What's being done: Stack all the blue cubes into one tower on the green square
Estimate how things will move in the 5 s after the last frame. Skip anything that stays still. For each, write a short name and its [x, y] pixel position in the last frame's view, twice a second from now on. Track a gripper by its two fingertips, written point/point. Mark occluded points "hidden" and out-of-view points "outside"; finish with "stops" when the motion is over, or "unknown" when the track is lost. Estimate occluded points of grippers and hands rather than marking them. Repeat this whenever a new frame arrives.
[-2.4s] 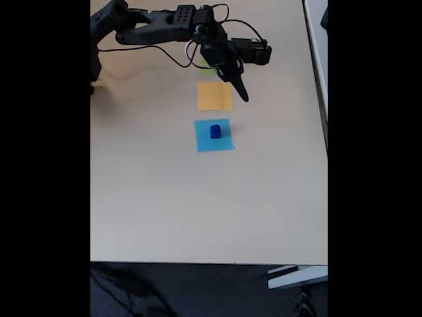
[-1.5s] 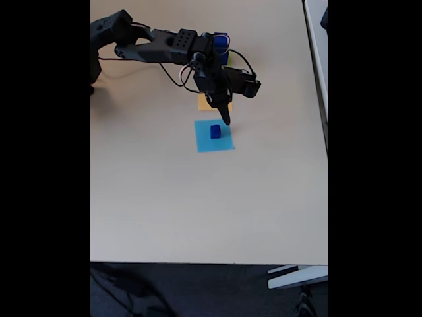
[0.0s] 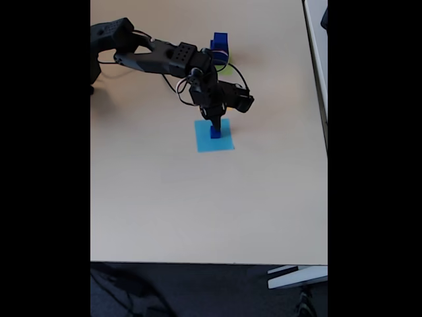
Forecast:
tiny blue cube: [217, 127] [217, 127] [217, 127] [217, 127] [217, 127] [217, 127] [216, 124] [216, 124] [218, 116] [222, 90] [221, 82]
gripper: [216, 122]/[218, 128] [216, 123]/[217, 129] [217, 124]/[219, 130] [218, 124]/[220, 131] [218, 123]/[220, 129] [218, 122]/[220, 127] [218, 121]/[219, 123] [218, 121]/[219, 123] [222, 113]/[222, 114] [226, 86]/[226, 88] [223, 79]/[223, 81]

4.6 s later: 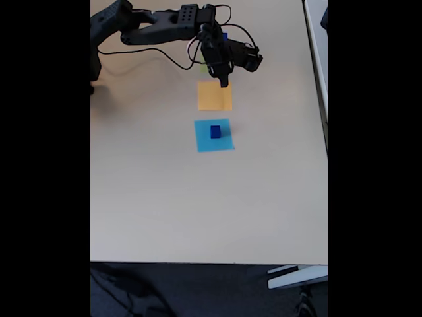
tiny blue cube: [223, 84] [220, 81] [220, 87] [218, 91] [216, 93] [216, 94] [216, 94] [216, 94] [216, 94] hidden hidden
gripper: [226, 81]/[227, 83] [223, 80]/[223, 82] [223, 87]/[224, 88] [220, 89]/[220, 91] [218, 92]/[218, 93] [221, 92]/[222, 97] [227, 89]/[231, 99] [231, 101]/[235, 115] [224, 114]/[227, 129] [217, 123]/[219, 139] [213, 128]/[215, 143]

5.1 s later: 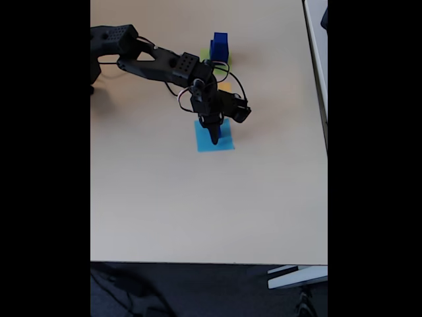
small blue cube: [216, 132] [222, 110] [229, 87] [231, 66] [227, 47] [224, 28] [222, 27] [222, 29] [224, 29] [222, 30] [221, 32]
gripper: [213, 128]/[215, 141] [213, 127]/[214, 132] [227, 108]/[228, 112] [229, 52]/[229, 57] [218, 33]/[218, 38] [221, 25]/[222, 30] [223, 28]/[224, 33] [219, 31]/[220, 36] [224, 30]/[225, 35] [221, 30]/[221, 35] [220, 34]/[220, 39]

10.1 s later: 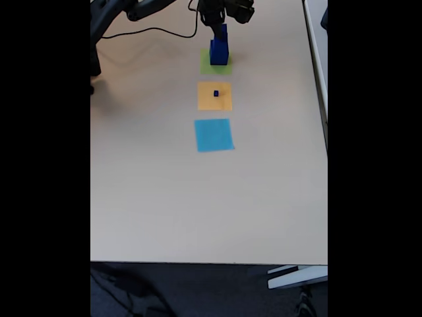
gripper: [222, 31]/[222, 36] [222, 31]/[222, 37] [223, 31]/[222, 46] [226, 31]/[226, 47] [252, 14]/[260, 30] [257, 34]/[264, 49] [244, 54]/[248, 69] [227, 71]/[231, 85] [223, 77]/[227, 91] [224, 83]/[227, 96] [220, 85]/[224, 97]

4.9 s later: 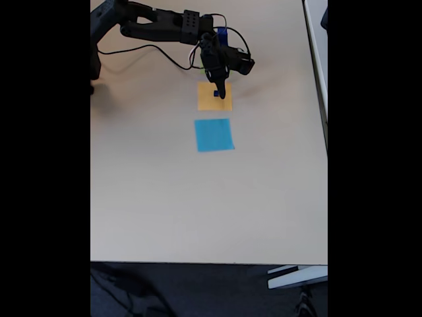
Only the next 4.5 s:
gripper: [220, 85]/[224, 97] [217, 92]/[220, 103] [217, 94]/[219, 103] [217, 93]/[218, 99] [218, 93]/[219, 96] [219, 92]/[219, 94] [222, 83]/[223, 85] [231, 57]/[231, 59] [246, 20]/[246, 22] [229, 18]/[229, 20]

